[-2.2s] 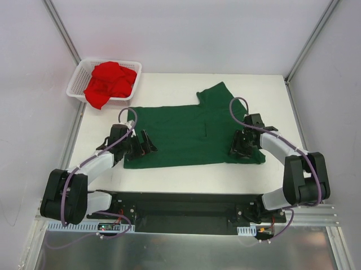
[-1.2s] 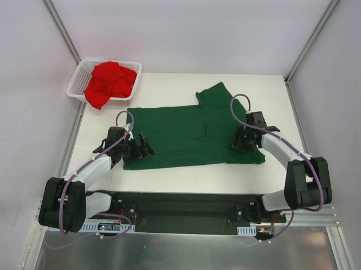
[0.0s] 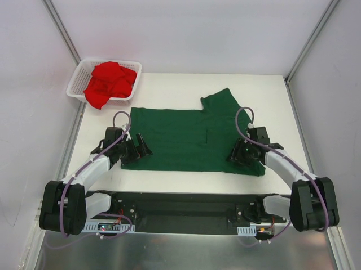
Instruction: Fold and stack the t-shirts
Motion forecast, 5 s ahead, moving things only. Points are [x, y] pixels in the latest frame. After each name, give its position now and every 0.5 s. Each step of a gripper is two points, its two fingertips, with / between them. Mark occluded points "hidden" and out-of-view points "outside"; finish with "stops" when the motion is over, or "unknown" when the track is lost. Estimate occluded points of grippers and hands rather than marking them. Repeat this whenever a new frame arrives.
robot's left gripper: [137, 159]/[152, 153] [137, 157]/[151, 151] [138, 156]/[152, 150] [139, 157]/[153, 150] [137, 165]/[151, 158] [134, 147]/[149, 141] [127, 133]/[144, 127] [128, 131]/[143, 124] [115, 121]/[127, 112] [116, 114]/[128, 108] [113, 121]/[126, 114]
robot's right gripper: [227, 160]/[234, 163] [229, 155]/[237, 158] [225, 152]/[233, 155] [224, 156]/[232, 159] [227, 161]/[235, 165] [228, 146]/[236, 149] [225, 127]/[233, 131] [223, 126]/[231, 130] [222, 127]/[230, 130] [220, 127]/[228, 130] [219, 127]/[227, 131]

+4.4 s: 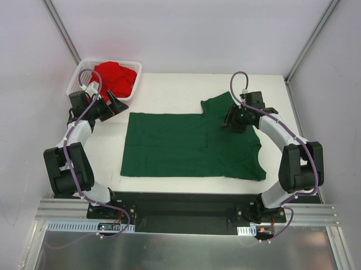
robot's left gripper: [116, 111]/[127, 105] [115, 120]/[127, 113] [122, 122]/[134, 115] [124, 122]/[136, 116] [124, 115]/[136, 109] [127, 119]/[138, 112] [130, 117]/[142, 110] [128, 116]/[141, 109] [130, 115]/[139, 109] [132, 114]/[139, 110] [134, 114]/[137, 113]

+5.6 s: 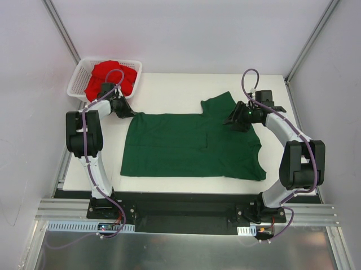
robot's right gripper: [224, 123]/[230, 128] [224, 105]/[230, 111] [232, 89]/[239, 93] [236, 101]/[243, 106] [234, 102]/[241, 108] [234, 100]/[241, 106] [228, 99]/[238, 100] [229, 102]/[240, 100] [226, 97]/[239, 95] stops

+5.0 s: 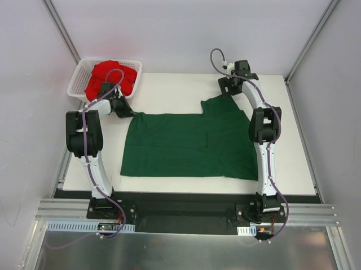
robot's left gripper: [135, 114]/[136, 114] [135, 114]/[136, 114] [135, 114]/[136, 114] [135, 114]/[135, 114] [135, 114]/[135, 114] [135, 114]/[135, 114] [135, 114]/[135, 114] [136, 114]/[136, 114] [135, 112]/[135, 112] [130, 109]/[130, 109] [128, 113]/[128, 113]
robot's right gripper: [224, 97]/[237, 92] [226, 97]/[238, 92] [226, 99]/[237, 93] [226, 103]/[236, 97] [224, 107]/[232, 103] [224, 108]/[230, 105] [228, 107]/[228, 107] [229, 110]/[229, 110] [235, 103]/[235, 103] [245, 104]/[245, 104] [254, 109]/[254, 109]

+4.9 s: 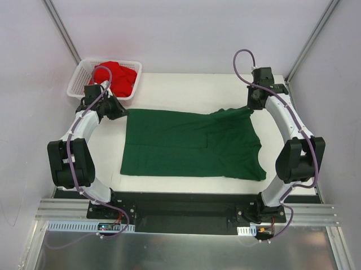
green t-shirt: [195, 144] [194, 147] [194, 149] [194, 151] [194, 153] [194, 155] [195, 157] stops
robot's left gripper: [128, 112]/[128, 112] [126, 120]/[126, 120] [124, 122]/[124, 122] [124, 123]/[124, 123] [125, 126]/[125, 126] [123, 129]/[124, 129] [123, 136]/[123, 135] [122, 138]/[122, 138] [121, 143]/[122, 143] [120, 148]/[120, 147] [120, 149]/[121, 149]
robot's right gripper: [253, 108]/[253, 108] [256, 118]/[256, 118] [261, 123]/[261, 123] [264, 130]/[264, 130] [264, 139]/[264, 139] [263, 148]/[263, 148] [262, 155]/[262, 155] [261, 160]/[261, 160] [260, 162]/[260, 162] [259, 164]/[259, 164] [258, 167]/[258, 167]

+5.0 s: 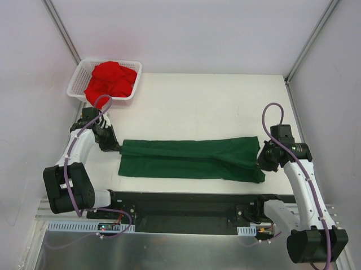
robot's left gripper: [120, 149]/[121, 149] [110, 154]/[128, 147] [113, 142]/[129, 134] [119, 130]/[133, 123] [122, 126]/[135, 118] [119, 122]/[133, 115] [108, 120]/[121, 112] [103, 119]/[115, 109] stops
robot's right gripper: [258, 167]/[258, 167] [253, 166]/[266, 172] [247, 156]/[259, 162] [231, 151]/[242, 154] [211, 147]/[222, 147] [188, 151]/[198, 148] [176, 153]/[184, 147] [167, 158]/[174, 149] [163, 151]/[169, 142] [161, 156]/[167, 147] [164, 164]/[169, 155]

